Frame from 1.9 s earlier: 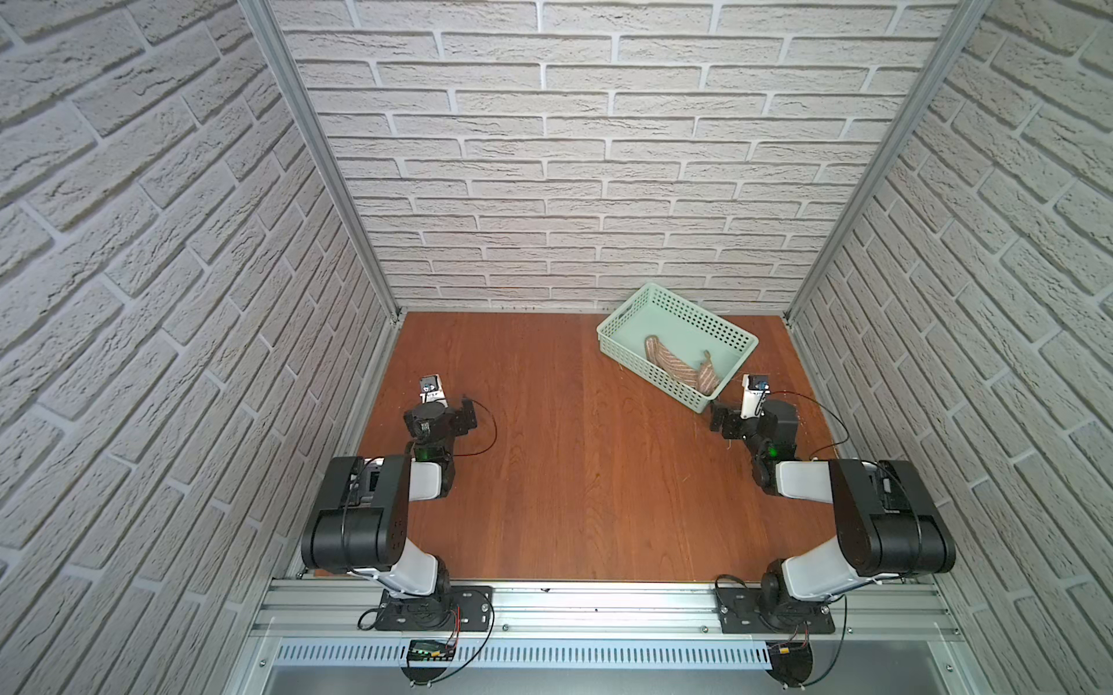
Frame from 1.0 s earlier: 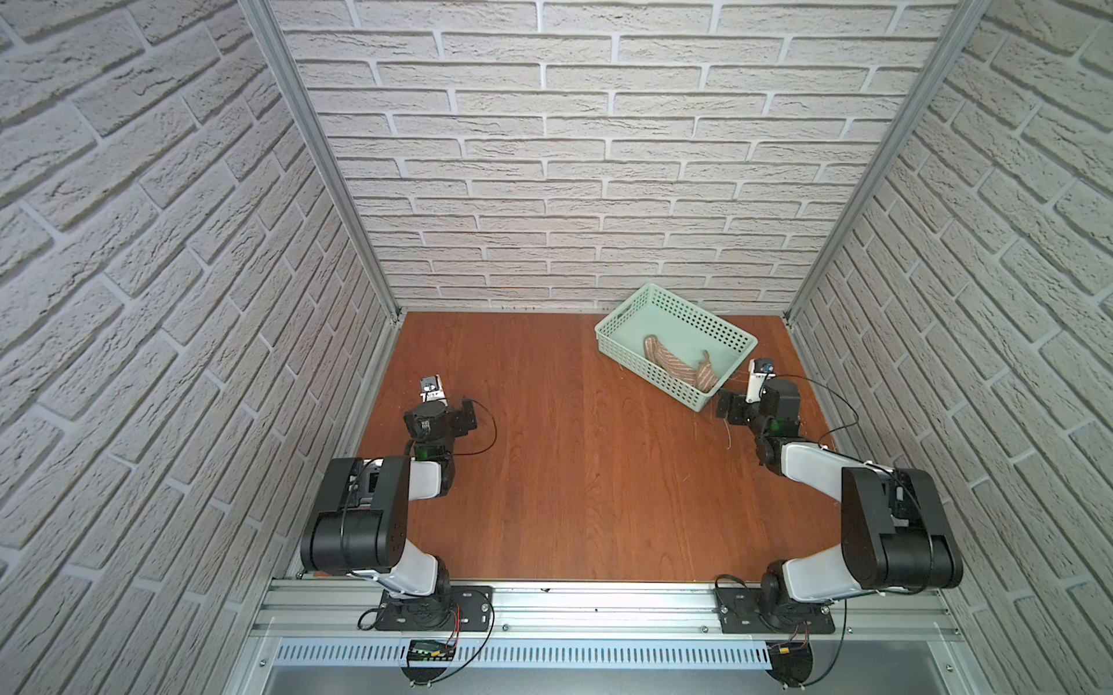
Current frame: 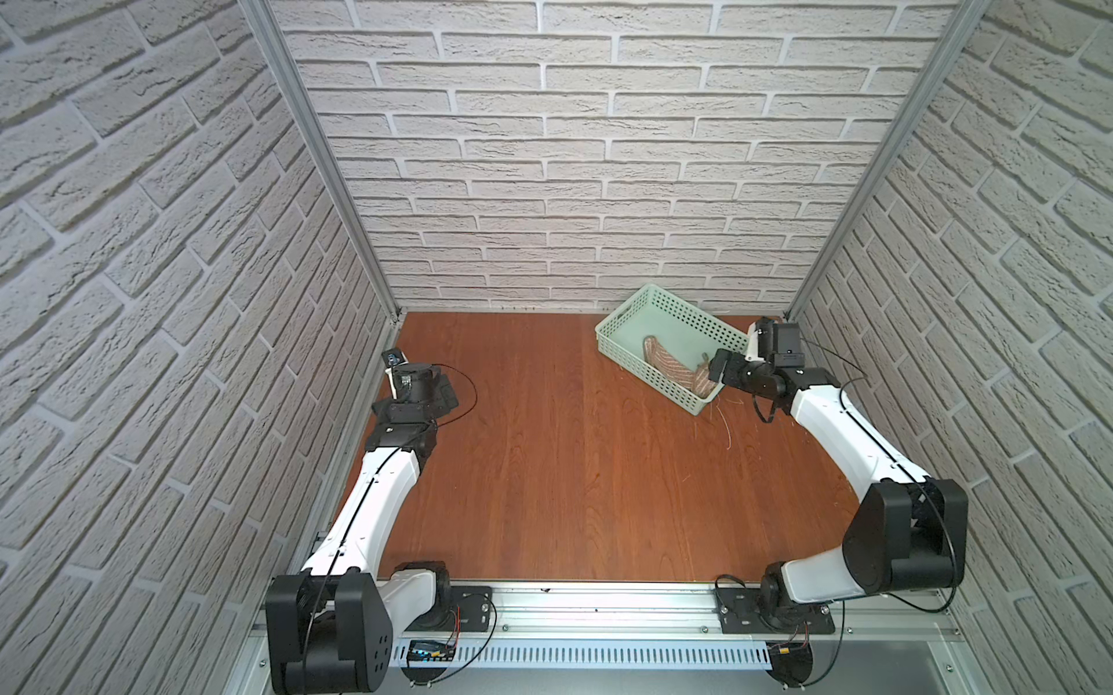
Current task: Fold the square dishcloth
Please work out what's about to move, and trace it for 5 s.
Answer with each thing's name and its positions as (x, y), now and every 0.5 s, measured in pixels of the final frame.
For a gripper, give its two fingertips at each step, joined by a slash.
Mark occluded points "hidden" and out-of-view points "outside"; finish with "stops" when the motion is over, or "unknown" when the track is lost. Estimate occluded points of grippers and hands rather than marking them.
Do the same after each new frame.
mint green plastic basket: (675, 348) (675, 348) (675, 348) (675, 348) (690, 353) (705, 360) (714, 365) stops
brown striped dishcloth: (680, 368) (680, 368) (680, 368) (680, 368) (688, 376) (694, 385) (699, 390) (695, 376) (680, 344) (620, 409) (581, 456)
left gripper: (386, 393)/(443, 379) (414, 401)/(449, 407) (423, 403)/(450, 419) (423, 405)/(450, 422) (423, 405)/(450, 423) (423, 407)/(449, 424) (423, 407)/(448, 425) (421, 406)/(446, 425) (418, 401)/(442, 423) stops
right gripper: (710, 377)/(717, 353) (654, 381)/(657, 354) (649, 379)/(649, 353) (656, 381)/(654, 358) (656, 380)/(654, 357) (660, 378)/(656, 356) (665, 378)/(662, 357) (671, 357)/(670, 342) (659, 324)/(658, 312) (588, 405)/(583, 393) (554, 477)/(547, 462)

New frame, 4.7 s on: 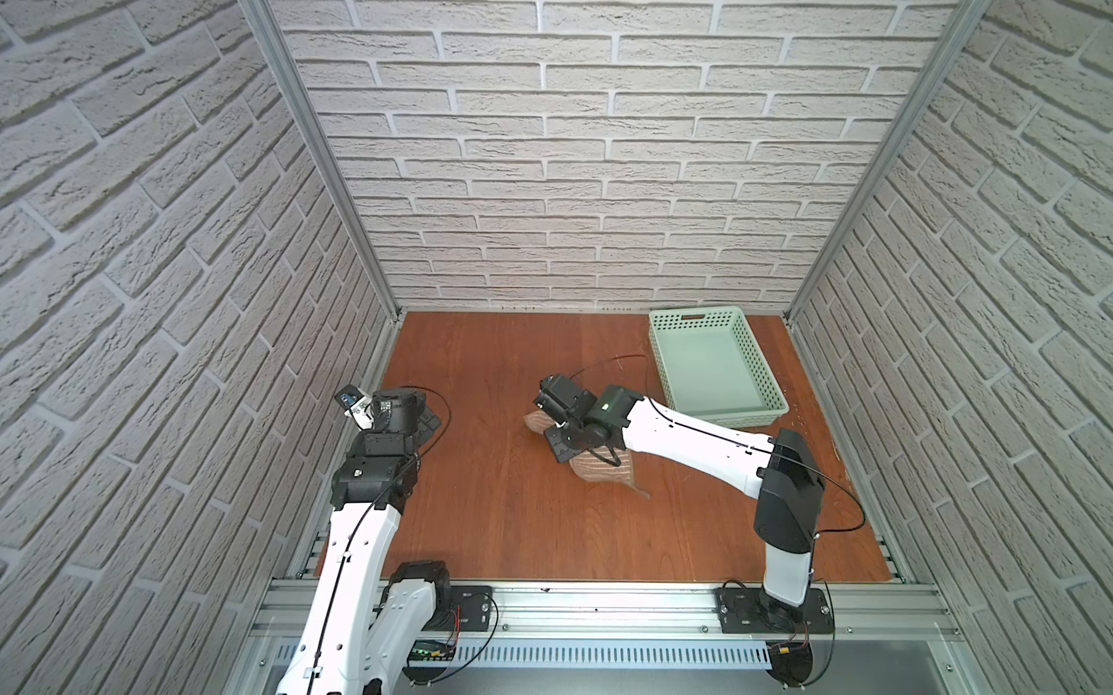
left gripper: (416, 405)/(438, 424) (412, 410)/(435, 427) (425, 405)/(449, 427) (489, 414)/(506, 434) (515, 422)/(522, 438) (523, 422)/(522, 436) (531, 419)/(525, 430) (537, 409)/(532, 420) stops
right gripper: (556, 450)/(551, 438) (553, 495)/(544, 478) (577, 451)/(569, 432) (603, 424)/(602, 407) (605, 421)/(603, 405) (608, 417)/(606, 404) (615, 412)/(613, 401) stops

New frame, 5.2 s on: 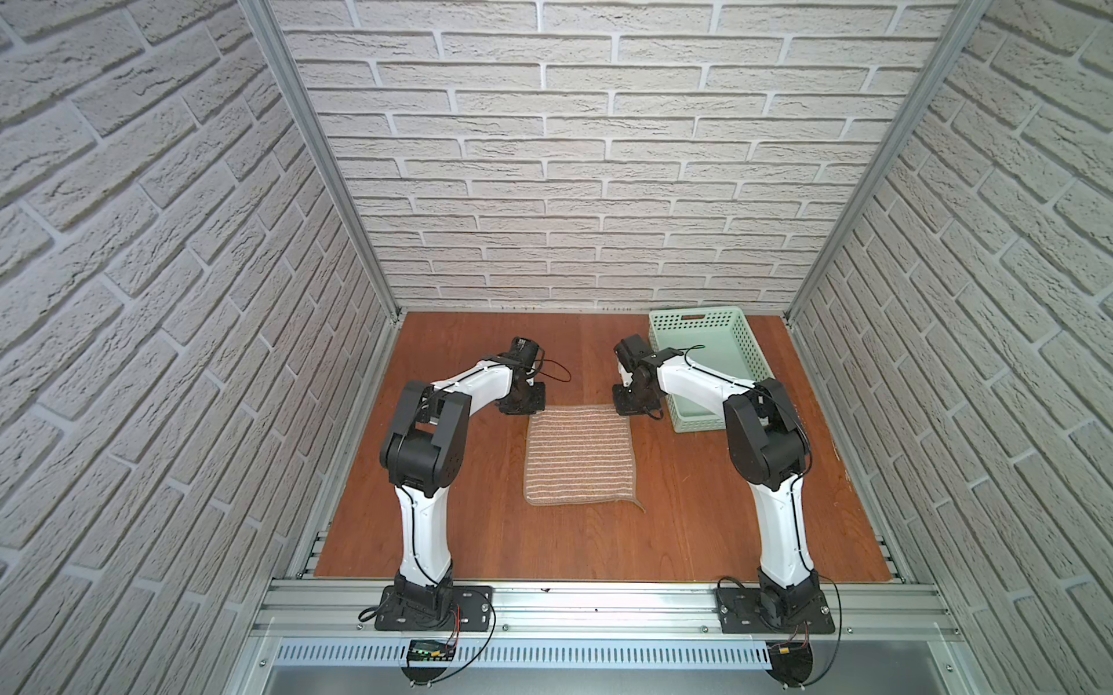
brown striped dishcloth: (579, 455) (583, 444) (575, 421) (575, 412) (574, 414) (576, 418) (576, 422) (575, 430) (573, 436) stops
left gripper: (537, 405)/(534, 414) (542, 396)/(538, 402) (534, 375)/(530, 380) (533, 367)/(530, 372) (532, 370)/(528, 375) (530, 379)/(527, 384) (528, 391)/(525, 396) (527, 406)/(525, 411) (525, 418)/(524, 423) (527, 427)/(525, 433) (528, 433)/(526, 438)
right gripper: (621, 412)/(619, 405) (616, 400)/(615, 393) (612, 385)/(610, 378) (610, 379)/(609, 372) (616, 385)/(615, 378) (619, 393)/(617, 386) (617, 403)/(615, 396) (616, 420)/(614, 413) (616, 433)/(614, 426) (617, 440)/(615, 433) (617, 445)/(616, 438)

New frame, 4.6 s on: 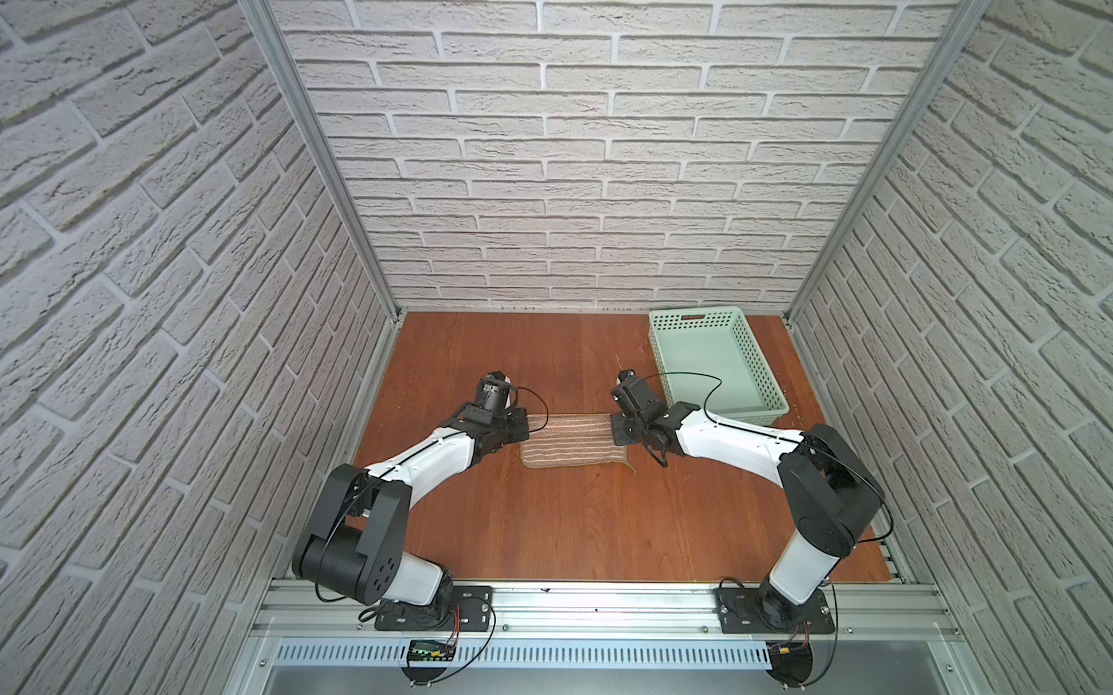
left gripper: (527, 429)/(525, 434) (529, 434)/(526, 439) (530, 440)/(527, 445) (528, 448)/(525, 455) (525, 453)/(521, 460) (520, 458)/(517, 467) (520, 463)/(517, 473) (522, 464)/(518, 474) (528, 462)/(523, 473) (540, 459)/(535, 469) (543, 449)/(537, 459)
right gripper: (617, 441)/(616, 434) (617, 446)/(616, 439) (617, 452)/(616, 445) (619, 461)/(617, 453) (626, 470)/(624, 456) (614, 461)/(611, 444) (590, 445)/(588, 430) (587, 457)/(586, 441) (592, 463)/(591, 447) (600, 465)/(600, 449) (607, 464)/(607, 449)

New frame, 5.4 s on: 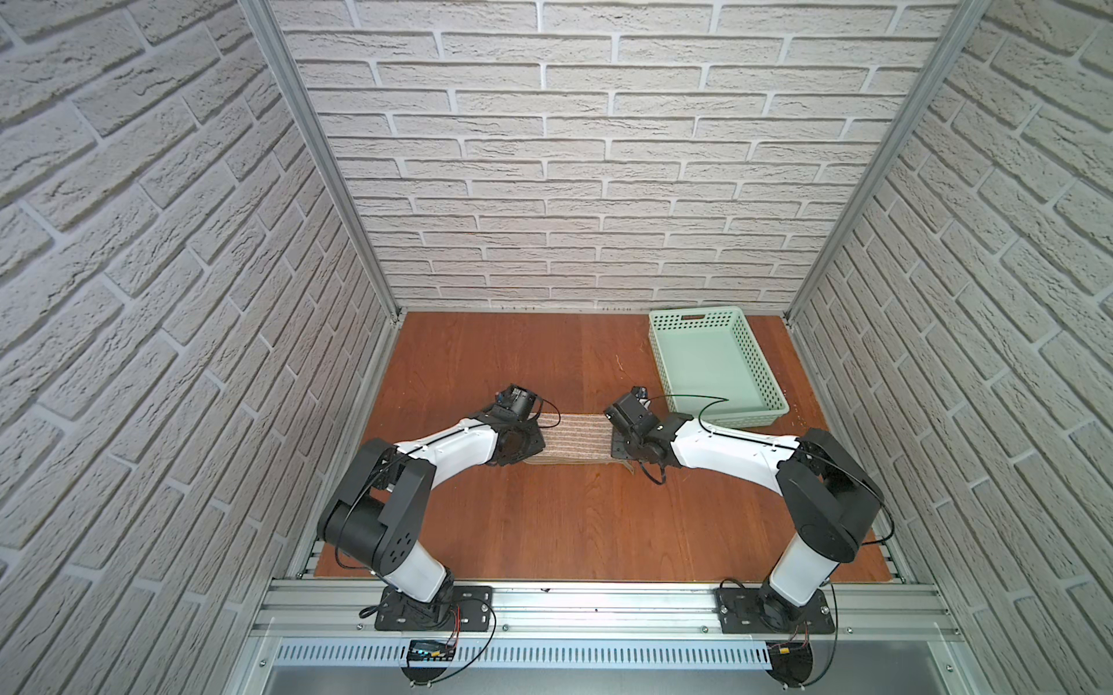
left gripper: (543, 441)/(536, 452) (550, 417)/(540, 429) (540, 414)/(529, 426) (541, 409)/(528, 423) (541, 410)/(527, 426) (530, 422)/(518, 436) (531, 426)/(520, 439) (532, 433)/(523, 445) (539, 432)/(530, 444) stops
right gripper: (614, 457)/(614, 441) (609, 432)/(609, 417) (611, 430)/(611, 418) (614, 429)/(614, 415) (618, 434)/(618, 417) (616, 441)/(616, 426) (614, 442)/(615, 427) (614, 443)/(614, 430) (608, 436)/(607, 425) (593, 428)/(591, 417) (569, 431)/(567, 420)

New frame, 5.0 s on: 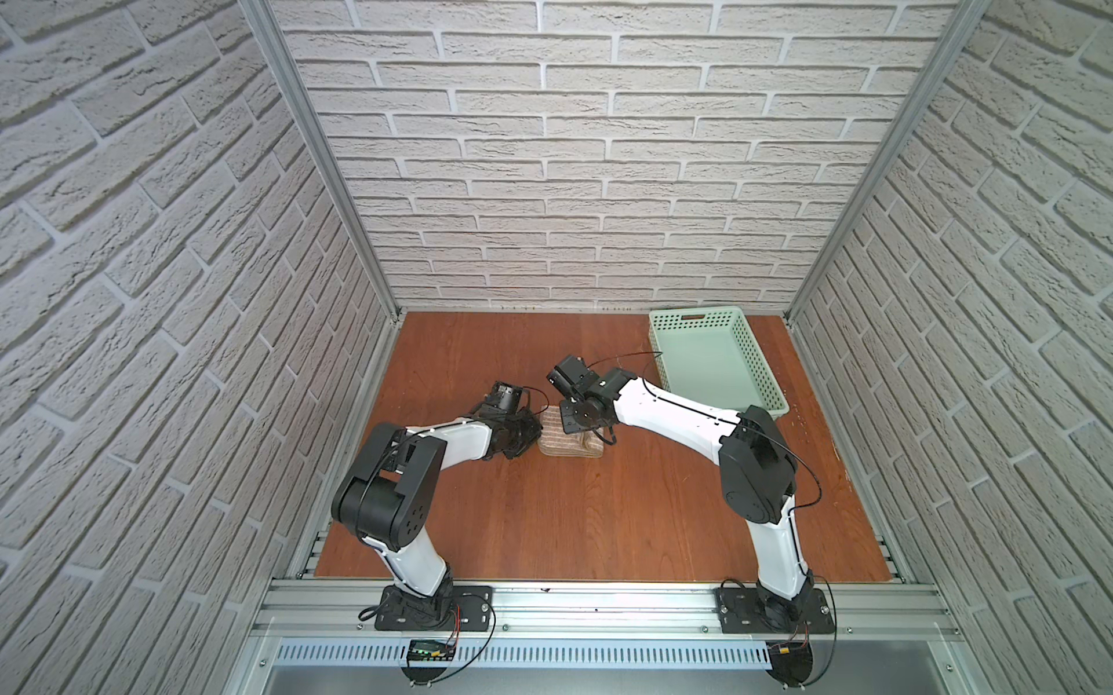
left gripper: (541, 429)/(536, 443) (553, 433)/(546, 445) stops

